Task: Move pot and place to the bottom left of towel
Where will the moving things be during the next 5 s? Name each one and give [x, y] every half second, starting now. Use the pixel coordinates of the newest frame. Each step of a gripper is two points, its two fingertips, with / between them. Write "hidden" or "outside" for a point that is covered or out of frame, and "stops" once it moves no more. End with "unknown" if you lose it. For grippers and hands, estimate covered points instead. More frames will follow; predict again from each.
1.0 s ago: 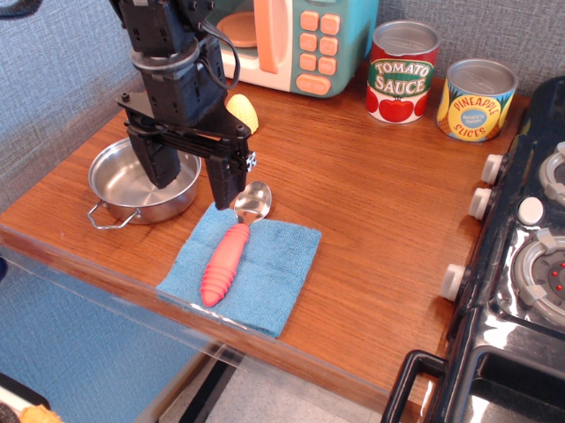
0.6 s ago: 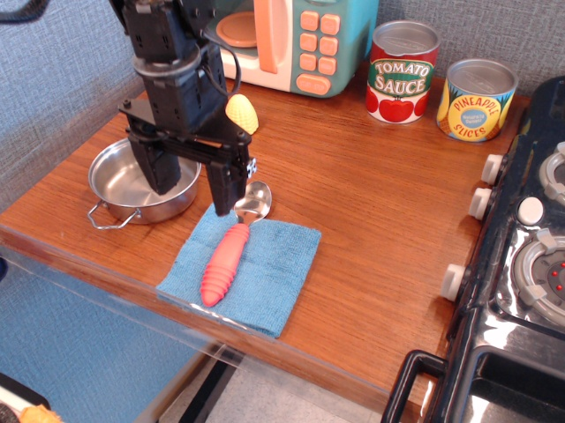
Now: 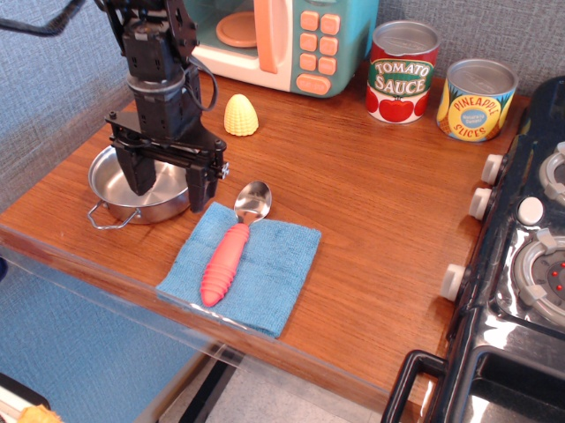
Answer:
small steel pot: [145, 179] [145, 179] [145, 179] [137, 180] [124, 181] [177, 117] [334, 115] [373, 146] [376, 166] stops
black robot gripper: [142, 193]/[197, 211] [151, 194]/[204, 213] [153, 199]/[204, 218] [155, 196]/[192, 212] [159, 189]/[173, 202] [221, 129]/[236, 142] [374, 132]/[387, 147] [406, 171]/[421, 185] [403, 193]/[420, 208] [334, 149]/[379, 166] [217, 98]/[282, 115]

